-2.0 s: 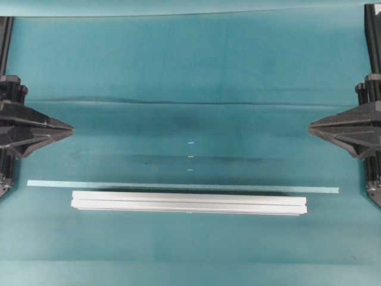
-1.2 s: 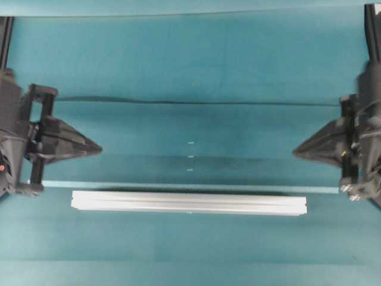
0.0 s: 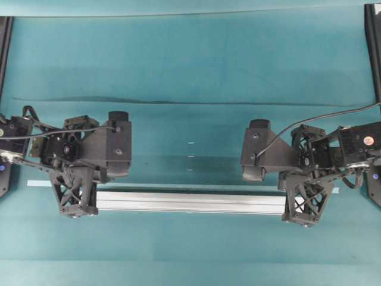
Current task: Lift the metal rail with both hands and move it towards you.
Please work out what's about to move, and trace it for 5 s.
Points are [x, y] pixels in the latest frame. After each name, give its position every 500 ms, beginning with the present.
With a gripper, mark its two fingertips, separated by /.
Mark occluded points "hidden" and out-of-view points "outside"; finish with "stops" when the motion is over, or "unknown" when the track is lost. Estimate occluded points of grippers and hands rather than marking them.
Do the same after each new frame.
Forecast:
silver metal rail: [189, 203] [189, 203] [189, 203] [189, 203] [189, 203] [189, 203] [189, 203] [189, 203] [189, 202] [190, 200] [190, 192]
robot's left gripper: [124, 180]/[124, 180] [127, 169]/[125, 204] [129, 169]/[126, 210] [131, 179]/[129, 219] [130, 181]/[128, 220] [131, 184]/[129, 221] [134, 186]/[132, 223] [135, 190]/[134, 220] [137, 200]/[137, 212] [134, 197]/[134, 210] [124, 187]/[124, 201]
robot's right gripper: [276, 189]/[276, 189] [266, 210]/[267, 177] [265, 221]/[265, 180] [261, 224]/[262, 184] [259, 224]/[259, 185] [258, 224]/[259, 187] [260, 224]/[261, 188] [259, 222]/[260, 190] [259, 215]/[259, 200] [261, 214]/[262, 199] [268, 206]/[268, 189]

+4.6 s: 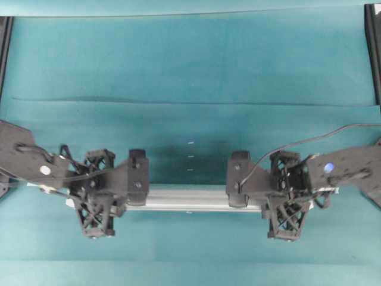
silver metal rail: [190, 200] [190, 190] [190, 180] [190, 170] [194, 169] [195, 163] [197, 166] [194, 165] [191, 164] [190, 167] [191, 169]
robot's left gripper: [133, 196]/[132, 209] [123, 185]/[123, 200] [117, 176]/[116, 193] [104, 161]/[103, 181] [105, 160]/[105, 180] [109, 153]/[110, 173] [123, 156]/[124, 171] [132, 159]/[133, 173] [136, 158]/[137, 171] [136, 162]/[137, 174] [141, 164]/[141, 176]
robot's right gripper: [262, 213]/[263, 198] [270, 205]/[270, 188] [279, 200]/[279, 180] [293, 191]/[294, 168] [295, 190]/[296, 166] [297, 185]/[298, 162] [283, 183]/[285, 164] [267, 181]/[269, 165] [258, 179]/[260, 164] [254, 181]/[256, 167] [256, 184]/[258, 170]

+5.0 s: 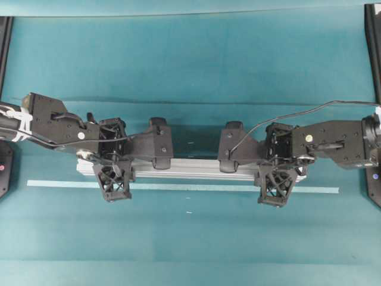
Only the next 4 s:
robot's left gripper: [141, 164]/[141, 176] [140, 168]/[141, 180] [136, 169]/[137, 181] [137, 169]/[138, 181] [139, 169]/[140, 181] [140, 169]/[141, 181] [141, 169]/[141, 182] [143, 156]/[143, 191] [143, 155]/[142, 192]
robot's right gripper: [256, 184]/[258, 170] [256, 187]/[258, 173] [253, 188]/[255, 174] [252, 188]/[254, 174] [254, 187]/[256, 173] [254, 187]/[256, 173] [254, 187]/[256, 173] [249, 195]/[255, 161] [239, 193]/[245, 159]

